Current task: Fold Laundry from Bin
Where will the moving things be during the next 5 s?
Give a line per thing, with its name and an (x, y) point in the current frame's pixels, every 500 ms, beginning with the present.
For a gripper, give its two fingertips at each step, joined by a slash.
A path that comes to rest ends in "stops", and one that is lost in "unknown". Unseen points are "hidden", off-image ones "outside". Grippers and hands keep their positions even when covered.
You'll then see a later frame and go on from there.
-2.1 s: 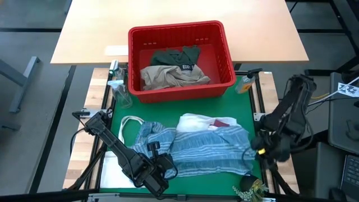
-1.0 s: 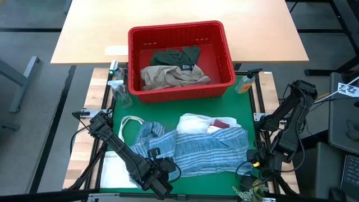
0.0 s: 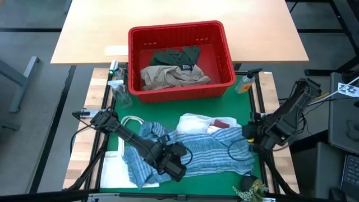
robot's left gripper: (176, 153)/(178, 157) (185, 154)/(186, 157) (189, 158)/(190, 161) stops
robot's right gripper: (242, 135)/(242, 130) (238, 135)/(238, 130) (236, 137)/(235, 132) (234, 136)/(233, 131) (234, 133)/(234, 132) (243, 130)/(243, 129) (248, 127)/(248, 127) (248, 131)/(251, 127) (244, 133)/(247, 128) (242, 133)/(246, 129) (241, 138)/(245, 134)

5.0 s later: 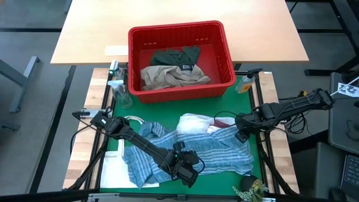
robot's left gripper: (191, 159)/(192, 162) (192, 154)/(193, 158) (180, 149)/(181, 152) (176, 152)/(176, 155) (187, 151)/(188, 155) (189, 146)/(190, 149) (189, 146)/(190, 150) (182, 144)/(182, 147) (168, 144)/(169, 148) (163, 141)/(164, 145) (139, 132)/(141, 134)
robot's right gripper: (241, 138)/(245, 134) (243, 136)/(243, 136) (243, 136)/(243, 136) (243, 137)/(244, 137) (243, 140)/(245, 137) (239, 132)/(241, 129) (240, 131)/(240, 131) (242, 134)/(243, 134) (243, 136)/(244, 134) (244, 135)/(247, 131) (245, 125)/(247, 122)

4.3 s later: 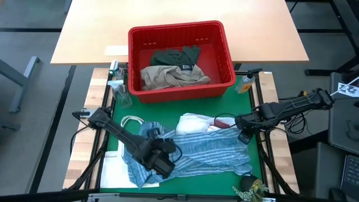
robot's left gripper: (165, 146)/(166, 149) (148, 131)/(150, 134) (145, 136)/(148, 137) (148, 135)/(153, 137) (149, 139)/(153, 141) (151, 144)/(155, 147) (146, 150)/(150, 153) (160, 148)/(163, 151) (170, 128)/(174, 130) (170, 133)/(173, 135) (170, 140)/(170, 140)
robot's right gripper: (244, 138)/(246, 135) (247, 126)/(249, 123) (241, 125)/(243, 122) stops

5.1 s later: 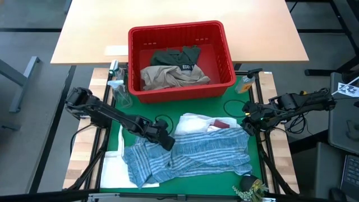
robot's left gripper: (169, 142)/(169, 142) (153, 162)/(153, 162) (137, 185)/(137, 185) (140, 184)/(140, 184) (139, 183)/(139, 183) (139, 182)/(139, 182) (135, 179)/(135, 179) (132, 181)/(132, 181) (134, 183)/(136, 183) (140, 184)/(143, 186) (134, 190)/(137, 191)
robot's right gripper: (240, 125)/(242, 122) (240, 125)/(242, 122) (240, 125)/(242, 122) (239, 129)/(240, 125) (234, 143)/(234, 139) (234, 151)/(234, 146) (243, 153)/(243, 148) (247, 149)/(247, 145) (247, 150)/(247, 145) (248, 151)/(248, 146) (251, 151)/(251, 146)

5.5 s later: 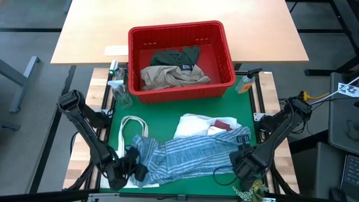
robot's left gripper: (145, 170)/(148, 172) (137, 150)/(141, 153) (136, 149)/(139, 151) (139, 146)/(143, 148) (137, 155)/(137, 155) (125, 169)/(125, 169) (124, 170)/(124, 170) (118, 177)/(123, 180) (143, 182)/(145, 185) (155, 167)/(158, 171) (160, 165)/(161, 170)
robot's right gripper: (243, 156)/(242, 151) (237, 161)/(235, 156) (230, 166)/(229, 161) (225, 164)/(224, 159) (226, 158)/(225, 153) (227, 158)/(227, 153) (228, 158)/(227, 153) (227, 158)/(227, 154) (225, 162)/(224, 157) stops

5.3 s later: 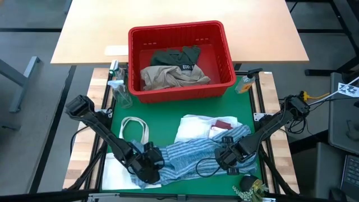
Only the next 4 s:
robot's left gripper: (163, 161)/(164, 166) (164, 161)/(164, 165) (163, 165)/(163, 165) (154, 181)/(154, 181) (150, 180)/(152, 183) (142, 182)/(144, 187) (140, 180)/(140, 182) (130, 173)/(130, 173) (131, 179)/(131, 179)
robot's right gripper: (224, 161)/(223, 156) (224, 161)/(223, 156) (224, 161)/(224, 156) (228, 159)/(227, 154) (231, 160)/(231, 155) (233, 159)/(232, 154) (234, 157)/(234, 153) (235, 157)/(234, 152) (233, 159)/(232, 154)

